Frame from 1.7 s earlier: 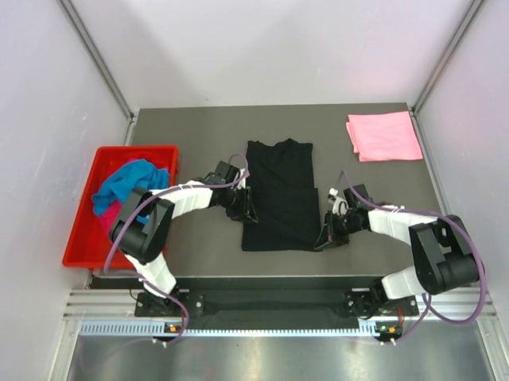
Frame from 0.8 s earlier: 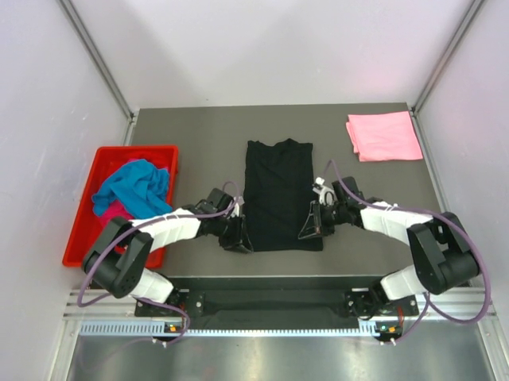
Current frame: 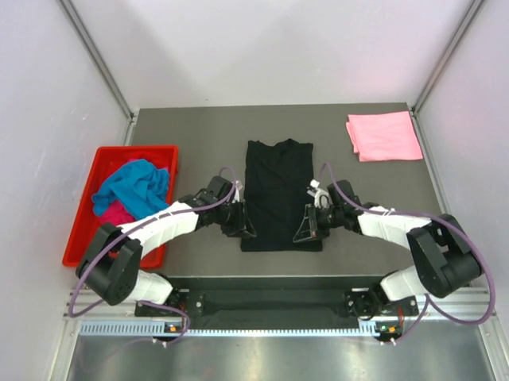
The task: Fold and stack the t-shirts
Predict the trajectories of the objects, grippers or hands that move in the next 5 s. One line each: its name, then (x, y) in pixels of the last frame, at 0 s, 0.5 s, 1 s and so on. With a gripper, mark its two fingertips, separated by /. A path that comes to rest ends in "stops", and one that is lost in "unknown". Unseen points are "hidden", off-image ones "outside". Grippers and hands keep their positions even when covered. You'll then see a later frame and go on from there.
robot's left gripper: (250, 236)/(255, 235) (241, 246)/(245, 245) (238, 240)/(246, 238) (235, 250)/(244, 247) (239, 250)/(245, 248) (244, 249)/(244, 249) (241, 249)/(244, 248) (240, 249)/(246, 246) (244, 249)/(244, 249) (245, 249)/(245, 249) (247, 244)/(247, 244)
robot's right gripper: (294, 239)/(295, 239) (290, 248)/(291, 248) (295, 243)/(301, 244) (317, 247)/(330, 250) (318, 248)/(325, 251) (322, 251)/(322, 251) (321, 249)/(326, 251) (318, 247)/(324, 249) (321, 249)/(321, 249) (325, 247)/(325, 247) (327, 243)/(327, 243)

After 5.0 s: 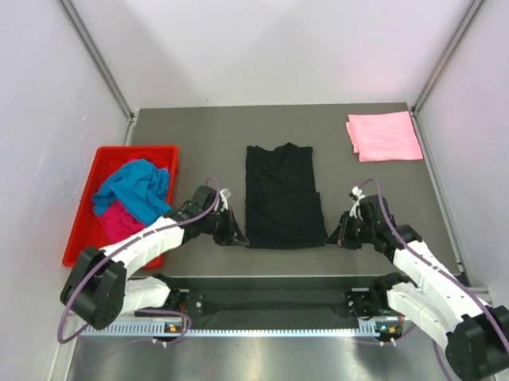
black t-shirt: (283, 199) (282, 187) (282, 175) (280, 165) (278, 161) (277, 160) (277, 160) (277, 160) (279, 164) (283, 170) (288, 180)
robot's left gripper: (248, 243)/(248, 243) (249, 211)/(249, 211) (248, 154)/(248, 154) (250, 135)/(250, 135) (246, 132)/(246, 132) (240, 127)/(241, 126) (239, 148)/(242, 146) (239, 178)/(243, 176) (244, 182)/(249, 180) (243, 196)/(243, 196) (241, 196)/(245, 194)
robot's right gripper: (327, 242)/(327, 242) (324, 211)/(324, 211) (316, 154)/(316, 154) (308, 136)/(308, 136) (308, 134)/(308, 134) (306, 130)/(313, 133) (303, 157)/(316, 160) (303, 179)/(312, 181) (304, 184)/(309, 185) (310, 196)/(311, 197) (313, 210)/(313, 210)

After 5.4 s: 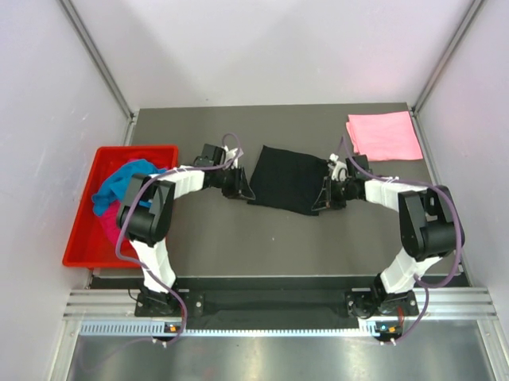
black t-shirt: (288, 180) (286, 193) (285, 201) (285, 201) (285, 201) (285, 201) (289, 199) stops
robot's left gripper: (251, 198)/(254, 197) (248, 215)/(248, 215) (243, 181)/(246, 180) (263, 174)/(265, 174) (253, 160)/(255, 159) (257, 166)/(260, 166) (257, 164)/(257, 164) (252, 156)/(252, 156) (273, 168)/(273, 168) (258, 155)/(258, 155) (264, 205)/(264, 205)
robot's right gripper: (313, 209)/(314, 209) (314, 221)/(315, 221) (323, 209)/(328, 210) (319, 190)/(321, 191) (318, 181)/(326, 183) (319, 179)/(327, 181) (329, 178)/(329, 178) (330, 170)/(334, 173) (321, 189)/(322, 190) (319, 182)/(321, 184) (305, 214)/(308, 216)

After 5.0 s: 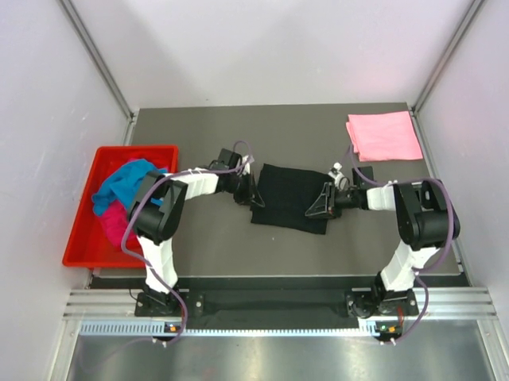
robot's left gripper: (263, 205)/(263, 205) (267, 203)/(267, 203) (257, 212)/(257, 212) (249, 211)/(249, 211) (259, 193)/(260, 193) (264, 203)/(264, 203) (258, 201)/(258, 201) (260, 195)/(261, 195) (257, 214)/(257, 214) (246, 213)/(248, 212) (245, 215)/(251, 213)
robot's right gripper: (306, 214)/(308, 216) (302, 216)/(306, 218) (287, 210)/(287, 210) (281, 220)/(281, 220) (316, 174)/(320, 176) (326, 180)/(333, 183) (329, 175)/(342, 180) (323, 172)/(336, 174) (312, 176)/(324, 174) (317, 170)/(336, 173) (326, 177)/(347, 188)

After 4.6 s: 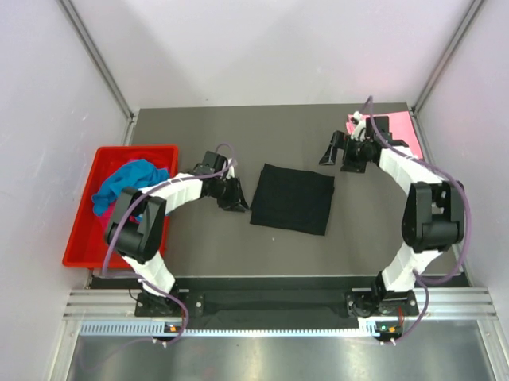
black t-shirt: (292, 199) (292, 199) (292, 199) (291, 199) (289, 199) (299, 192) (325, 173) (349, 150) (371, 133) (377, 136) (381, 139)
robot's left gripper: (245, 210)/(248, 209) (245, 218)/(251, 216) (246, 217)/(250, 216) (246, 217)/(250, 216) (233, 185)/(238, 184) (213, 186)/(218, 185) stops
robot's right gripper: (320, 164)/(340, 170) (330, 193)/(351, 205) (317, 191)/(337, 202) (315, 184)/(329, 192) (320, 191)/(320, 191) (327, 173)/(327, 173) (344, 149)/(345, 149) (365, 122)/(366, 122) (384, 104)/(384, 103) (399, 108)/(399, 108) (403, 118)/(418, 120)

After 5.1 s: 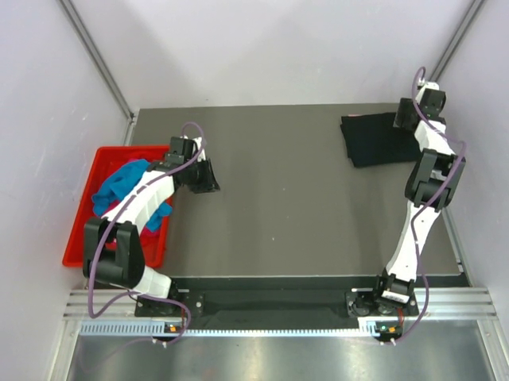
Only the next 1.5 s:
robot's left gripper: (215, 190)/(219, 189) (217, 168)/(224, 166) (213, 165)/(232, 161) (207, 170)/(226, 170)
robot's right gripper: (398, 122)/(418, 125) (378, 98)/(406, 105) (347, 168)/(371, 172) (348, 177)/(372, 180)

